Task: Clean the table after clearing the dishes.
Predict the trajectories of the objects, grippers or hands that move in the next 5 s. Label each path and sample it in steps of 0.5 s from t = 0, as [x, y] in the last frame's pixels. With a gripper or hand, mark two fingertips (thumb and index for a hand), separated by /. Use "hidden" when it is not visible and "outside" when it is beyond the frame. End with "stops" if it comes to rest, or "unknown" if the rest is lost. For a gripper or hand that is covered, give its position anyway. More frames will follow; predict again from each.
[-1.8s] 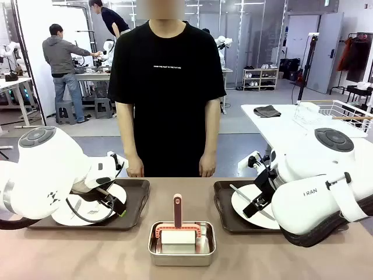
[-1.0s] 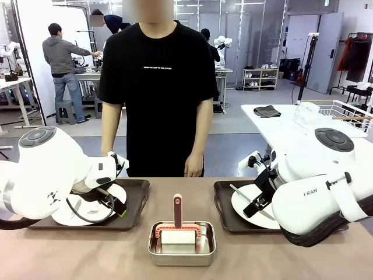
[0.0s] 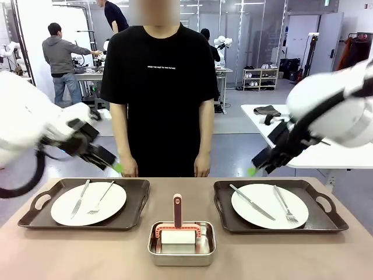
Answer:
dark brown tray: [87, 204] [87, 204] [87, 204] [87, 204] [87, 204] [87, 204] [87, 204] [101, 194] [144, 168] [214, 144] [261, 131]
white plate: [89, 204] [89, 204] [89, 204] [89, 204] [89, 204] [89, 204] [89, 204] [103, 193] [143, 167] [213, 142] [260, 129]
silver knife: [80, 199] [80, 199] [80, 199] [80, 199] [80, 199] [80, 199] [80, 199] [93, 190] [132, 165] [202, 142] [255, 131]
silver fork: [101, 199] [101, 199] [101, 199] [101, 199] [101, 199] [101, 199] [101, 199] [114, 189] [151, 163] [216, 139] [258, 127]
hand on the left: [137, 175]/[133, 180] [139, 175]/[135, 180] [138, 175]/[133, 180] [137, 175]/[133, 180] [126, 175]/[121, 178] [79, 171]/[76, 177] [59, 177]/[52, 181] [74, 175]/[65, 178] [106, 156]/[99, 160] [173, 140]/[171, 145] [239, 135]/[236, 139]
hand on the right: [195, 174]/[199, 179] [196, 174]/[200, 179] [195, 174]/[199, 179] [196, 174]/[199, 179] [188, 174]/[192, 179] [162, 175]/[168, 182] [145, 181]/[152, 188] [153, 175]/[159, 180] [180, 152]/[187, 155] [223, 129]/[231, 131] [244, 119]/[249, 118]
robot's left gripper: [122, 174]/[108, 170] [50, 140]/[51, 153] outside outside outside stops
robot's right gripper: [267, 174]/[250, 177] [298, 163]/[290, 147] [351, 171]/[346, 148] outside stops

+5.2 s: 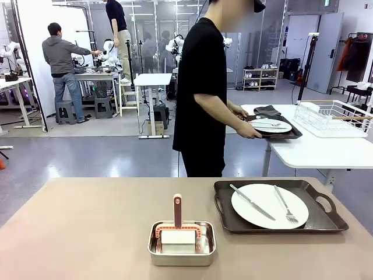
dark brown tray: [272, 127] [276, 127] [279, 127] stops
white plate: [269, 125] [273, 125] [277, 125] [280, 125] stops
silver knife: [268, 128] [273, 127] [276, 127] [280, 127] stops
silver fork: [266, 123] [270, 124] [273, 123] [276, 123] [276, 123] [276, 123] [276, 123] [276, 123] [276, 119] [277, 96] [273, 88]
dark gray cloth: [267, 111] [267, 111] [267, 111] [267, 111] [267, 111] [267, 107] [267, 93] [270, 101] [275, 103] [276, 95] [271, 91]
hand on the left: [261, 135]/[255, 138] [270, 136]/[265, 138] [257, 141]/[252, 143] [244, 145]/[239, 149] [245, 140]/[239, 144] [254, 128]/[250, 133] [265, 115]/[262, 119] [276, 106]/[279, 107] [283, 105]/[288, 105] [279, 90]/[284, 98] [274, 85]/[279, 92]
hand on the right: [244, 117]/[248, 115] outside outside [247, 115]/[252, 114] [252, 109]/[257, 109] [256, 105]/[262, 106] [257, 92]/[263, 92] [260, 113]/[264, 115] [262, 116]/[266, 118] [265, 95]/[269, 95] [260, 86]/[264, 88]
robot's left gripper: outside outside [27, 125]/[27, 132] [97, 154]/[100, 148] [117, 183]/[122, 172] [118, 179]/[122, 169] [134, 191]/[139, 177] [153, 198]/[157, 181] [169, 202]/[171, 184] [179, 207]/[181, 189] [180, 213]/[182, 195]

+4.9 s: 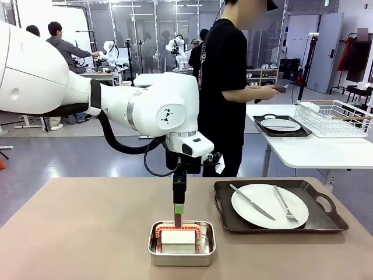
pink lint roller: [178, 226] [178, 226] [178, 226] [178, 226] [178, 223] [178, 207] [176, 195] [160, 179] [134, 178] [123, 183] [124, 184]
silver knife: [280, 127] [280, 127] [280, 127] [280, 127] [280, 127] [280, 127] [280, 127] [280, 127] [280, 127] [280, 127] [275, 120]
silver fork: [274, 88] [269, 86] [267, 87] [273, 87] [273, 85] [288, 82] [299, 86] [303, 100] [303, 105] stops
dark gray cloth: [272, 92] [269, 89] [268, 90] [286, 95] [262, 95] [267, 99] [269, 103] [269, 104] [270, 105] stops
hand on the left: [274, 86]/[280, 92] [272, 83]/[277, 90] [270, 86]/[277, 90] [289, 88]/[292, 96] [269, 88]/[273, 92] [271, 94]/[275, 99] [275, 100]/[275, 108] [278, 104]/[274, 113] [280, 104]/[277, 114] stops
hand on the right: [261, 87]/[266, 88] [255, 85]/[259, 86] [254, 86]/[258, 87] [257, 86]/[261, 87] [261, 83]/[264, 85] [281, 80]/[284, 77] [296, 82]/[299, 76] [299, 93]/[302, 88] [280, 102]/[284, 101] [270, 121]/[274, 120] [267, 119]/[272, 117]
robot's left gripper: [180, 212]/[182, 194] [179, 221]/[181, 201] [179, 225]/[180, 207] [179, 222]/[180, 213] [180, 217]/[180, 216] [180, 210]/[180, 205] [176, 179]/[176, 175] [170, 171]/[168, 167] [124, 163]/[118, 162] [123, 172]/[116, 171] [124, 171]/[118, 171]

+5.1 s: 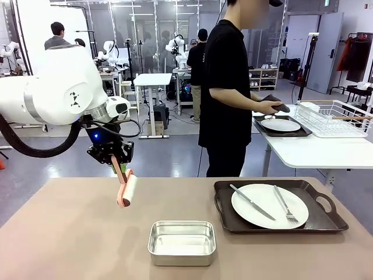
pink lint roller: [124, 184] [115, 184] [115, 186] [116, 192] [115, 194] [114, 196] [113, 198] [108, 199] [95, 200] [79, 201] [62, 202]
silver knife: [274, 118] [274, 89] [276, 89] [280, 90] [273, 90] [273, 88] [273, 87] [289, 79] [303, 94] [302, 100] [301, 101]
dark gray cloth: [273, 106] [272, 92] [278, 93] [290, 96] [263, 97] [261, 101] [258, 106] [262, 110] [267, 113] [273, 110] [275, 105]
hand on the left: [282, 103]/[278, 111] [275, 85]/[278, 92] [281, 87]/[284, 93] [292, 90]/[294, 98] [269, 90]/[272, 96] [269, 95]/[270, 102] [269, 100]/[268, 107] [272, 106]/[269, 115] [272, 108]/[268, 119] [277, 104]/[275, 114] [280, 99]/[278, 109]
hand on the right: [266, 117]/[271, 116] [262, 87]/[267, 88] [262, 87]/[266, 89] [265, 89]/[270, 90] [260, 88]/[265, 89] [265, 87]/[269, 85] [270, 86]/[274, 81] [287, 77]/[291, 72] [302, 88]/[308, 84] [296, 92]/[301, 89] [273, 98]/[278, 96]
robot's left gripper: [124, 171]/[118, 171] [114, 172]/[108, 173] [110, 174]/[105, 176] [111, 179]/[106, 181] [109, 182]/[105, 185] [108, 187]/[104, 190] [106, 188]/[102, 191] [101, 189]/[97, 192] [87, 189]/[83, 192] [72, 190]/[68, 192] [53, 191]/[48, 194]

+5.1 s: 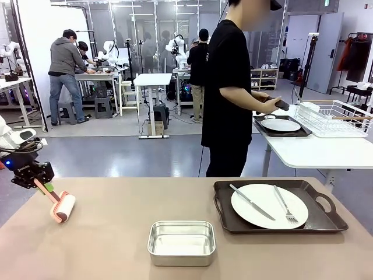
pink lint roller: [58, 202] [43, 203] [36, 204] [31, 204] [29, 190] [34, 175] [37, 172] [36, 172] [46, 166] [55, 161] [78, 158]
white plate: [280, 125] [280, 125] [281, 124] [282, 120] [281, 109] [278, 105] [277, 106] [279, 108] [276, 107] [274, 107] [280, 98]
dark gray cloth: [276, 104] [273, 101] [283, 104] [288, 111] [285, 107] [282, 108] [283, 110] [290, 108] [285, 107] [279, 106] [273, 107]
hand on the left: [280, 97]/[279, 108] [279, 96]/[279, 106] [284, 97]/[287, 106] [286, 101]/[291, 111] [286, 101]/[291, 107] [281, 103]/[288, 107] [282, 105]/[289, 109] [291, 104]/[298, 109] [285, 103]/[291, 108] [280, 101]/[284, 107] [275, 101]/[276, 108]
hand on the right: [268, 100]/[273, 98] [265, 102]/[269, 101] [263, 117]/[263, 120] [267, 113]/[263, 118] [263, 106]/[263, 110] [259, 103]/[262, 107] [258, 103]/[263, 108] [260, 104]/[264, 109] [258, 103]/[262, 109] [257, 102]/[261, 109] [264, 94]/[266, 100]
robot's left gripper: [50, 192]/[45, 194] [35, 192]/[30, 194] [30, 192]/[24, 194] [26, 192]/[20, 193] [26, 181]/[20, 181] [32, 161]/[25, 160] [36, 160]/[29, 159] [36, 160]/[29, 159] [36, 160]/[29, 159] [39, 158]/[32, 157] [75, 143]/[71, 140]

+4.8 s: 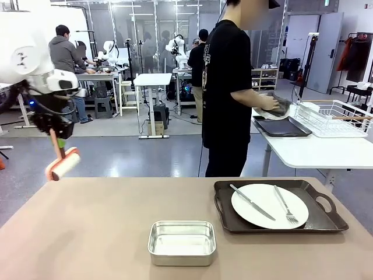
pink lint roller: [61, 157] [104, 158] [148, 173] [170, 194] [179, 208] [180, 215] [179, 221] [179, 224] stops
white plate: [272, 107] [293, 84] [325, 81] [340, 99] [345, 107] stops
dark gray cloth: [276, 105] [269, 109] [267, 112] [264, 116] [261, 119] [276, 108] [271, 103] [266, 106] [265, 111] stops
hand on the left: [277, 100]/[279, 107] [272, 103]/[270, 109] [268, 107]/[264, 113] [265, 111]/[261, 116] [264, 113]/[259, 118] [276, 103]/[276, 109] [273, 99]/[274, 105] [263, 113]/[261, 118] [247, 139]/[241, 144] [241, 142]/[234, 147] [248, 140]/[241, 145]
hand on the right: [256, 101]/[260, 108] [276, 83]/[274, 88] [310, 75]/[311, 72] [332, 86]/[336, 81] [340, 89]/[346, 86] [288, 99]/[293, 97] [267, 99]/[271, 101] [263, 102]/[267, 104] [262, 107]/[267, 108] [257, 105]/[262, 103] outside
robot's left gripper: [58, 147]/[53, 146] [103, 145]/[100, 142] [149, 162]/[149, 158] [172, 182]/[172, 179] [180, 196]/[181, 193] [182, 203]/[182, 200] [180, 209]/[181, 205] [181, 212]/[182, 209] stops

